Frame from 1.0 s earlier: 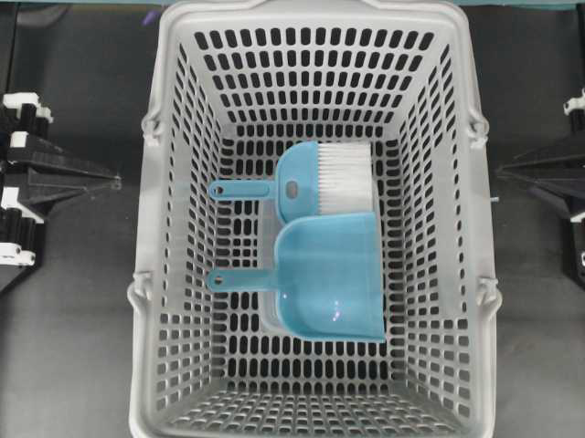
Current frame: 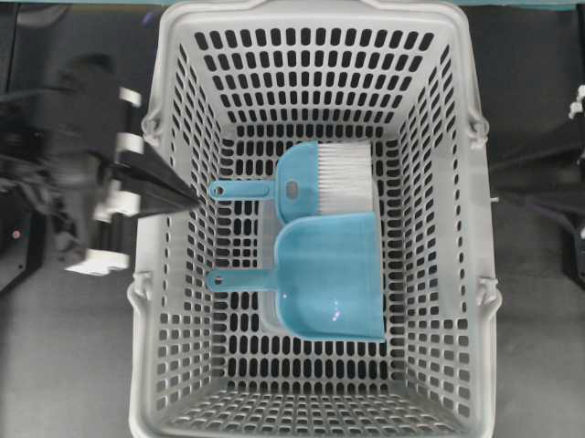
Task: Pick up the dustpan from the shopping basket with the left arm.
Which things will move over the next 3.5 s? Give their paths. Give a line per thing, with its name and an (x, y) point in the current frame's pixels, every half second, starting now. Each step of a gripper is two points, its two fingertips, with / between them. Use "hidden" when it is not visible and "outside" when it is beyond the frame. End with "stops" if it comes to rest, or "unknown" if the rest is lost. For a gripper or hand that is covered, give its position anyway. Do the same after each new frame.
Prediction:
blue dustpan: (302, 277) (302, 277) (302, 277) (302, 277) (300, 267) (300, 243) (300, 219) (300, 204)
robot's left gripper: (207, 200)/(207, 207) (230, 192)/(227, 259) (255, 233)/(249, 299) (263, 248)/(260, 297) (264, 248)/(264, 273) (260, 198)/(260, 227) stops
robot's right gripper: (518, 196)/(516, 149) (521, 213)/(517, 133) (522, 212)/(519, 132) (521, 219)/(517, 139) (521, 220)/(516, 140) (526, 219)/(520, 139) stops

